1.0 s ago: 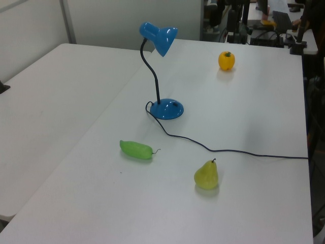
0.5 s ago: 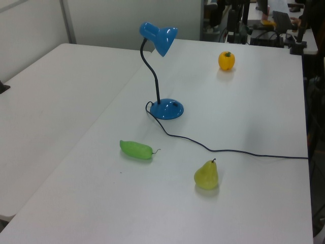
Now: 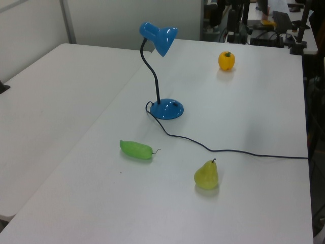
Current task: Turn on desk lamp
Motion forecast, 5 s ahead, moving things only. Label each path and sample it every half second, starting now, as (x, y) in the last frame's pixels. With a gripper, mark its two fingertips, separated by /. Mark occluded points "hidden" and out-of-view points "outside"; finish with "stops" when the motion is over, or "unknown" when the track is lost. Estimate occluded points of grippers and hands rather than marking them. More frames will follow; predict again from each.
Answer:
gripper: (235, 33)/(230, 41) (232, 35)/(228, 41) (231, 43)/(231, 43) (218, 54)/(218, 54) (202, 70)/(202, 70) (187, 84)/(187, 84) (178, 96)/(178, 96) (175, 101)/(175, 101) (172, 103)/(172, 103) stops

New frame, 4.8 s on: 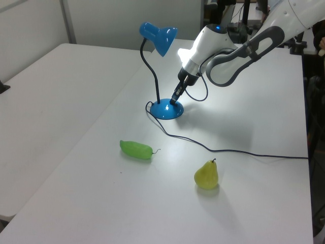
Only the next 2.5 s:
gripper: (172, 103)/(172, 103) (172, 102)/(172, 102) (197, 90)/(196, 91) (233, 60)/(230, 69) (252, 30)/(246, 39) (235, 31)/(230, 38)

